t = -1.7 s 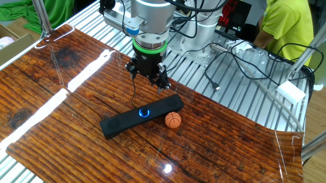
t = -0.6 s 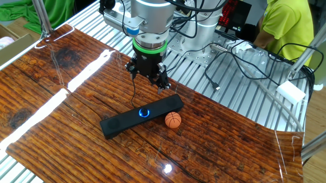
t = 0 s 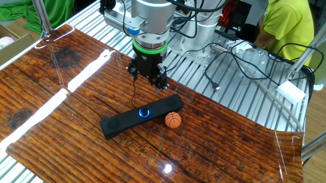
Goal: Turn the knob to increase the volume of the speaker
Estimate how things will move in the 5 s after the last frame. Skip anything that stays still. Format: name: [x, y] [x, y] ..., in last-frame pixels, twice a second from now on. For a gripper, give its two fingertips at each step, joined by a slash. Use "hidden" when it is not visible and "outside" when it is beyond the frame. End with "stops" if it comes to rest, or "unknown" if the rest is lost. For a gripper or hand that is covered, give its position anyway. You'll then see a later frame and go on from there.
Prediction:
gripper: [160, 91]/[135, 78] [153, 89]/[142, 84] [148, 87]/[147, 87] [148, 87]/[148, 87] [148, 87]/[148, 87] [148, 87]/[148, 87] [151, 87]/[151, 87] [151, 89]/[151, 89] [151, 89]/[151, 89] [150, 91]/[150, 91] [149, 94]/[149, 94]

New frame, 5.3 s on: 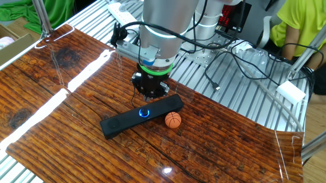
gripper: [148, 98]/[148, 98] [148, 101]/[148, 101] [149, 102]/[149, 102] [148, 104]/[148, 104] [147, 105]/[147, 105] [147, 105]/[147, 105] [148, 104]/[148, 104] [147, 104]/[147, 104] [144, 108]/[144, 108] stops

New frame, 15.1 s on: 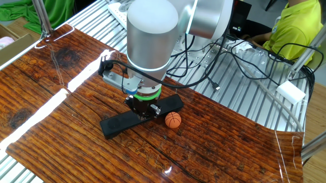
gripper: [143, 117]/[143, 117] [143, 118]/[143, 118] [143, 118]/[143, 118] [144, 118]/[144, 118] [144, 117]/[144, 117] [145, 115]/[145, 115] [145, 113]/[145, 113] [146, 113]/[146, 113] [146, 111]/[146, 111] stops

